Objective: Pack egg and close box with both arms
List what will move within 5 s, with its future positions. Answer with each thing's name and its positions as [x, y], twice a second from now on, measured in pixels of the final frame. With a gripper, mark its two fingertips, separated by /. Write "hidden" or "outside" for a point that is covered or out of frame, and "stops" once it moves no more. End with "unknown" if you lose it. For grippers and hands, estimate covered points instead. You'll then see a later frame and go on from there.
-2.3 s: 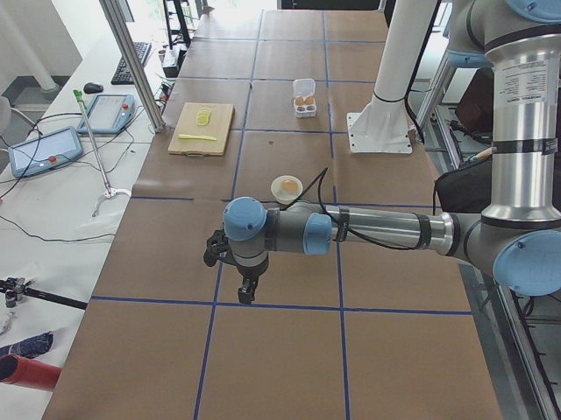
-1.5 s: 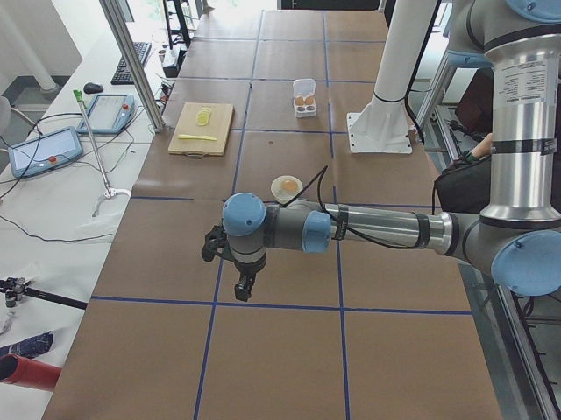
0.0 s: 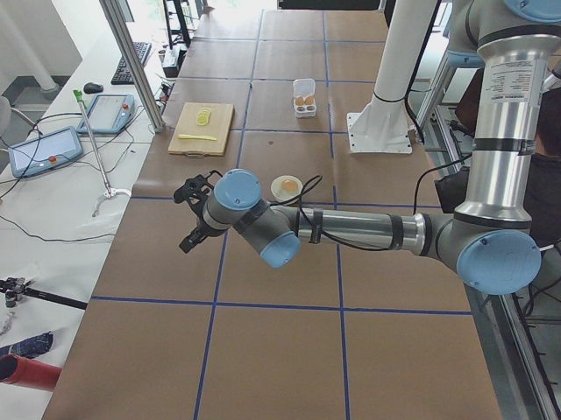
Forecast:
robot's left gripper: [190, 246]/[214, 226] [215, 220]/[234, 200] [246, 197]/[254, 176] [268, 189]/[271, 174] [281, 189]/[284, 177] [282, 190]/[287, 179] [282, 192]/[287, 181] [282, 191]/[286, 180] [283, 194]/[287, 183] stops

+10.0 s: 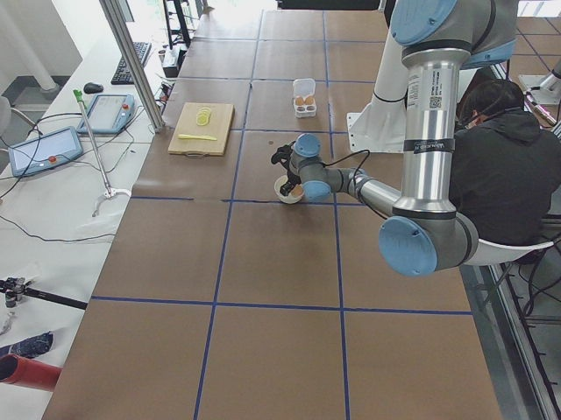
brown egg: [296, 191] [296, 191] [296, 192] [295, 192] [295, 190] [294, 176] [287, 147] hidden hidden hidden [310, 106]
robot's left gripper: [286, 194]/[297, 184] [286, 195]/[297, 185] [287, 197]/[297, 187] [287, 198]/[297, 188] [287, 195]/[295, 188] [287, 181]/[295, 174] [277, 147]/[286, 141] [274, 113]/[283, 108] [289, 99]/[298, 95] [298, 98]/[306, 95] [303, 98]/[312, 95]

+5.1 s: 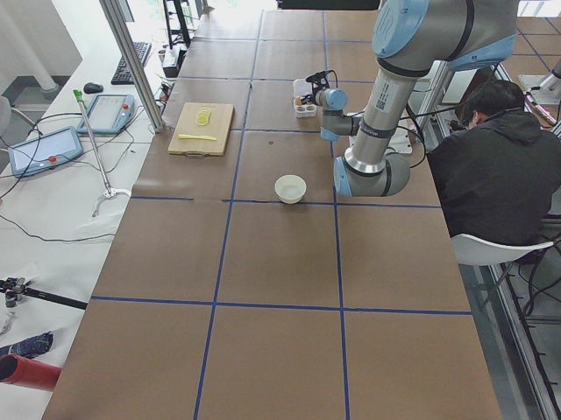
robot's left gripper: [304, 98]/[312, 94] [305, 97]/[313, 94] [303, 98]/[317, 93] [296, 95]/[313, 88] [279, 100]/[296, 92] [248, 118]/[264, 106] [236, 186]/[248, 168] [224, 271]/[233, 246] [251, 323]/[257, 291] [257, 325]/[263, 293] [246, 317]/[254, 285]
robot's right gripper: [280, 9]/[278, 3] [280, 9]/[278, 3] [280, 9]/[278, 3] [280, 10]/[278, 3] [281, 10]/[279, 3] [282, 10]/[280, 3] [290, 11]/[288, 3] [293, 12]/[292, 4] [290, 10]/[288, 2] [287, 9]/[285, 1] [284, 11]/[281, 3]

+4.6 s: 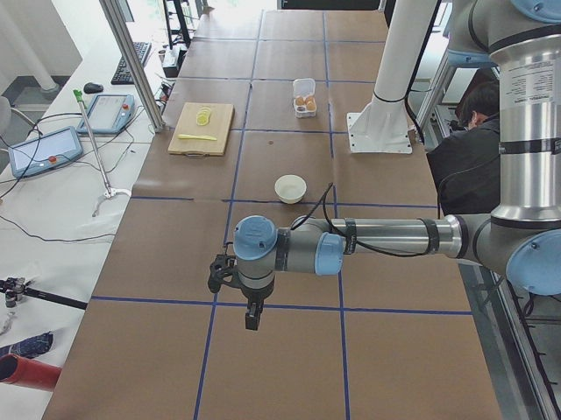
robot's left gripper: [255, 323]/[262, 291] [244, 315]/[253, 284] [240, 311]/[249, 280] [235, 308]/[245, 278] [232, 306]/[243, 275] [231, 305]/[242, 274] [231, 305]/[242, 274] [231, 304]/[242, 274] [232, 305]/[243, 274] [235, 308]/[245, 277] [236, 308]/[246, 278]
robot's right gripper: [286, 9]/[283, 1] [283, 14]/[281, 7] [283, 37]/[283, 35] [288, 61]/[288, 61] [293, 83]/[293, 83] [292, 89]/[292, 89] [280, 79]/[280, 78] [272, 57]/[272, 54] [273, 32]/[272, 23] [282, 15]/[280, 6] [288, 14]/[287, 6]

